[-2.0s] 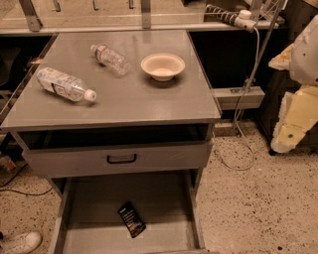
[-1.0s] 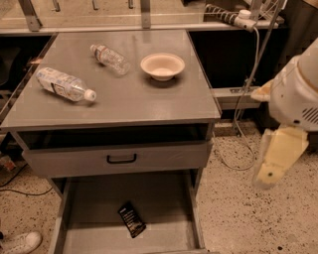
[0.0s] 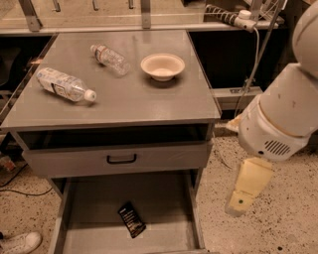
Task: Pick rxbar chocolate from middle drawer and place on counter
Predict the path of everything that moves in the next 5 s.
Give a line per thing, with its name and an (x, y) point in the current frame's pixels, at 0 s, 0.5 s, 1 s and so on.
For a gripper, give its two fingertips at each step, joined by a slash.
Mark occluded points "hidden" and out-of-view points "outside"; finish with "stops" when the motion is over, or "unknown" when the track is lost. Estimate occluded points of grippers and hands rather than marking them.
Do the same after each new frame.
yellow-fingered robot gripper: (233, 212)/(227, 126) (202, 224)/(205, 144) (174, 226)/(184, 157) (163, 236)/(176, 167) (145, 244)/(158, 182) (136, 247)/(151, 190) (133, 248)/(149, 193) (128, 244)/(145, 196) (126, 243)/(144, 197) (125, 241)/(142, 197) (122, 237)/(139, 196)

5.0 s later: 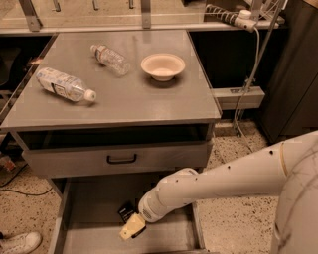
yellow-fingered robot gripper: (122, 237)/(139, 196) (127, 237)/(144, 201) (127, 241)/(144, 207) (124, 245)/(142, 211) (123, 245)/(141, 211) (116, 247)/(137, 211) (114, 248)/(135, 212) (114, 248)/(135, 213) (118, 242)/(135, 215) (122, 235)/(133, 218) (127, 227)/(132, 221)

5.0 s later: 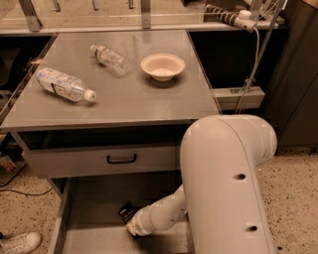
black chocolate rxbar: (132, 220) (129, 223) (123, 231) (122, 227) (125, 225) (130, 222) (133, 220) (132, 218) (130, 214) (129, 207) (129, 204)
yellow-fingered robot gripper: (127, 227)/(132, 221) (127, 227)/(131, 222) (124, 227)/(127, 223) (123, 223)/(126, 220) (126, 221)/(129, 217) (130, 219)/(134, 215) (133, 216)/(137, 212) (132, 214)/(136, 211) (130, 210)/(133, 206) (128, 202)/(132, 199) (127, 199)/(131, 196)

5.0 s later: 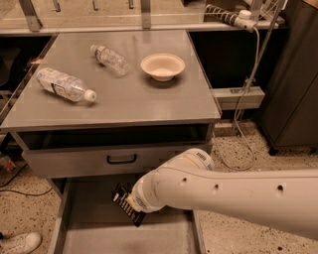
black chocolate rxbar: (129, 204) (134, 190) (137, 177) (140, 164) (147, 144) (149, 121) (150, 102) (144, 92) (144, 87) (141, 92) (142, 92)
yellow-fingered robot gripper: (127, 199)/(131, 196) (132, 186)/(136, 182) (135, 173)/(139, 169) (137, 159)/(141, 155) (143, 137)/(147, 133) (144, 113)/(148, 109) (145, 93)/(150, 89) (141, 84)/(146, 80) (141, 79)/(146, 75) (139, 84)/(144, 80) (140, 85)/(145, 81)

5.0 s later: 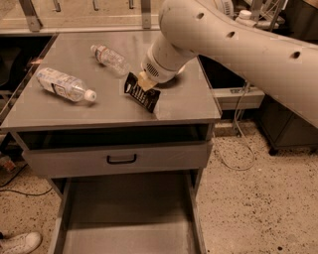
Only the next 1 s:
black chocolate rxbar: (142, 92) (144, 94) (150, 99)
yellow-fingered robot gripper: (140, 85)/(145, 81) (138, 87)/(146, 80) (134, 94)/(153, 77)

